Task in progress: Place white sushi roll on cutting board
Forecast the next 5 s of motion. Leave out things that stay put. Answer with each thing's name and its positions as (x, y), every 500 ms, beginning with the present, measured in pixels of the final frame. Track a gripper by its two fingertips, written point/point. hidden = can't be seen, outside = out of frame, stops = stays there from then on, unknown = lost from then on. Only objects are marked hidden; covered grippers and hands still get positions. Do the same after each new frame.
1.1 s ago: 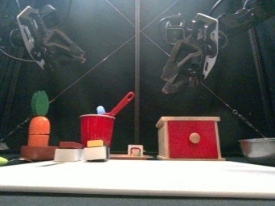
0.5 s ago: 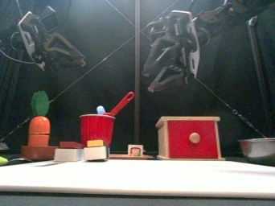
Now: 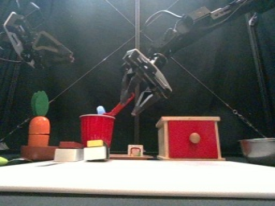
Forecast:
white sushi roll: (136, 150) (136, 150) (134, 150) (132, 150) (127, 150) stops
red plastic cup: (97, 135) (97, 135) (96, 135) (94, 135) (91, 135) stops
red utensil: (110, 116) (110, 116) (109, 117) (108, 118) (104, 119) (102, 119) stops
blue utensil: (101, 127) (101, 127) (100, 127) (98, 127) (95, 127) stops
flat orange plate: (130, 157) (130, 157) (129, 157) (126, 157) (121, 157) stops
left gripper: (72, 61)/(73, 58) (69, 64)/(70, 61) (67, 66)/(69, 63) (67, 66)/(68, 63) (67, 66)/(68, 64) (67, 65)/(69, 63) (69, 62)/(70, 59) stops
right gripper: (122, 104)/(133, 114) (125, 122)/(137, 127) (125, 132)/(139, 134) (123, 135)/(137, 137) (119, 138)/(135, 139) (118, 132)/(134, 133) (123, 113)/(137, 116) (131, 115)/(143, 118) (128, 124)/(141, 126) (125, 133)/(138, 135) (121, 139)/(137, 141)

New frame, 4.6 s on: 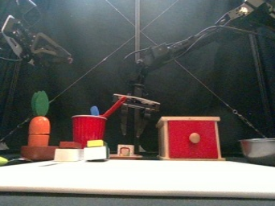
white sushi roll: (126, 150) (126, 150) (126, 150) (126, 150) (126, 150) (126, 150) (135, 133) (150, 103) (190, 93) (192, 118) (183, 146)
left gripper: (70, 62)/(71, 59) (70, 62)/(71, 59) (70, 62)/(71, 59) (70, 62)/(71, 59) (70, 62)/(72, 59) (71, 62)/(72, 59) (72, 61)/(73, 58) (73, 61)/(74, 58) (75, 66)/(76, 63) stops
right gripper: (124, 135)/(137, 137) (120, 140)/(137, 142) (116, 145)/(137, 148) (116, 148)/(136, 150) (117, 149)/(136, 151) (118, 150)/(136, 152) (127, 134)/(143, 134) (140, 105)/(157, 105) (173, 97)/(193, 97) (172, 120)/(197, 121) (161, 138)/(192, 143)

